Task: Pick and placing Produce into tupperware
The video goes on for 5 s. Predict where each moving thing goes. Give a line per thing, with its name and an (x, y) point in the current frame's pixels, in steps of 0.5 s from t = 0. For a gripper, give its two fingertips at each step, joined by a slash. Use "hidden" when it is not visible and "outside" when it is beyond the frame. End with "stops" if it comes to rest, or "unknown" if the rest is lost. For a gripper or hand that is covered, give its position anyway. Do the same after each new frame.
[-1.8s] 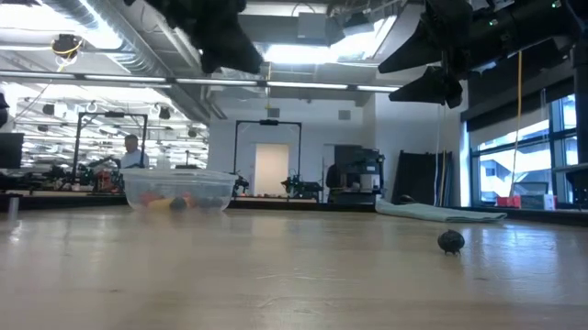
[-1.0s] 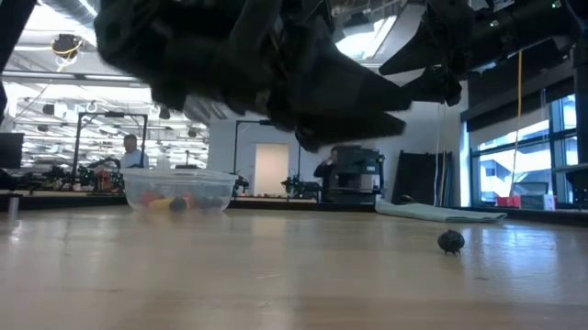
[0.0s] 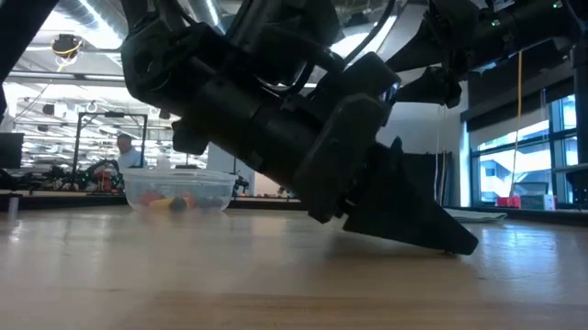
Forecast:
robot's left gripper: (446, 246)/(464, 251) (445, 258)/(450, 260) (422, 228)/(425, 228) (279, 91)/(280, 91) (178, 99)/(180, 100) (164, 172)/(166, 174) (164, 178)/(171, 181) (185, 159)/(192, 161) (246, 51)/(241, 35) (269, 67)/(264, 47) (271, 74)/(269, 60)
robot's right gripper: (380, 72)/(387, 98) (380, 73)/(387, 98) (380, 74)/(388, 100) (380, 73)/(388, 101) (377, 77)/(392, 101) (375, 77)/(391, 101) (375, 77)/(391, 101) (373, 58)/(382, 83) (373, 20)/(379, 53) outside/(384, 21) (462, 16)/(494, 55)

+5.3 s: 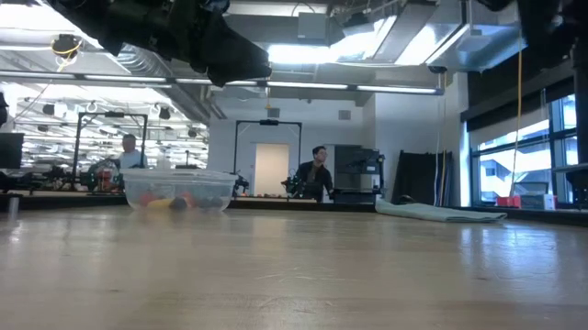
robot's left gripper: (271, 73)/(269, 60) (271, 74)/(268, 61) (270, 75)/(267, 63) (269, 77)/(266, 65) (269, 77)/(266, 66) (269, 77)/(266, 66) (269, 77)/(266, 66) (270, 76)/(268, 64) (277, 15)/outside outside outside
robot's right gripper: (539, 48)/outside outside outside outside outside outside outside (524, 196)/(524, 196) (382, 26)/(382, 26) outside outside

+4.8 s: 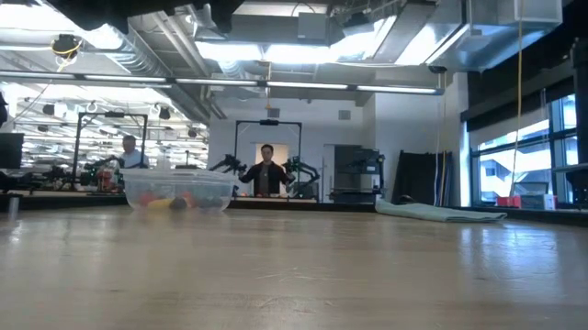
yellow produce piece: hidden hidden hidden hidden hidden hidden (214, 116) (200, 147) (187, 178) (178, 196) (177, 197)
robot's left gripper: outside outside outside outside outside outside (210, 122)/(210, 122) (183, 167)/(184, 167) (189, 172)/(192, 172) (197, 171)/(201, 169) (273, 112)/(276, 98)
robot's right gripper: outside outside outside outside outside (266, 7)/(284, 31) (287, 45)/(312, 68) (286, 44)/(311, 67) (288, 46)/(312, 68) (311, 48)/(333, 76) (552, 54)/(568, 74)

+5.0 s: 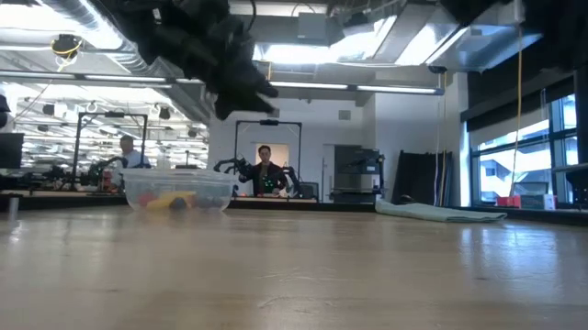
robot's left gripper: (273, 112)/(276, 98) (284, 92)/(286, 75) (292, 77)/(294, 58) (296, 66)/(298, 45) (299, 58)/(301, 36) stops
robot's right gripper: (552, 54)/(568, 74) outside outside outside outside outside outside outside outside outside outside

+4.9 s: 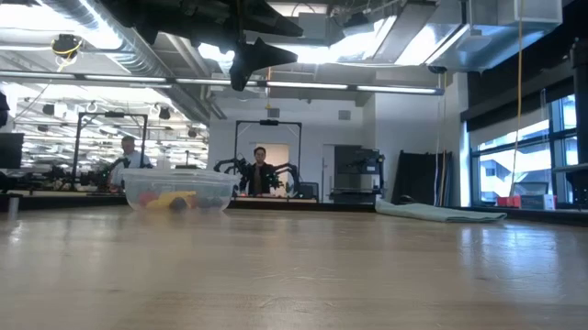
robot's left gripper: (299, 58)/(302, 35) (299, 58)/(302, 35) (299, 58)/(302, 35) (299, 58)/(302, 36) (299, 58)/(302, 35) (300, 51)/(303, 27) (299, 30)/(298, 7) (291, 16)/(289, 4) (235, 31)/(235, 26) (196, 24)/(198, 17) (193, 30)/(195, 24)
robot's right gripper: outside outside outside outside outside (557, 81)/(557, 90) (352, 7)/(352, 14) (304, 26)/(305, 33) (240, 15)/(242, 21) (202, 83)/(204, 87) (192, 157)/(195, 159)

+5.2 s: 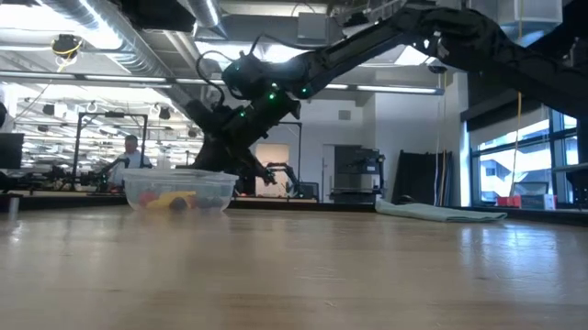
robot's left gripper: (193, 30)/(195, 24) (193, 30)/(195, 24) (193, 30)/(195, 24) (176, 8)/outside outside (160, 36)/(166, 29) (140, 42)/(145, 33) (147, 73)/(153, 65) (152, 89)/(158, 82) (152, 109)/(158, 103) (152, 109)/(158, 103)
robot's right gripper: (194, 168)/(197, 170) (190, 165)/(199, 171) (189, 112)/(201, 126) (265, 32)/(274, 44) outside/(345, 4) (412, 20)/(411, 35) (441, 39)/(438, 55) (445, 55)/(442, 70) (445, 62)/(441, 77) (441, 91)/(439, 104) (441, 91)/(439, 105)

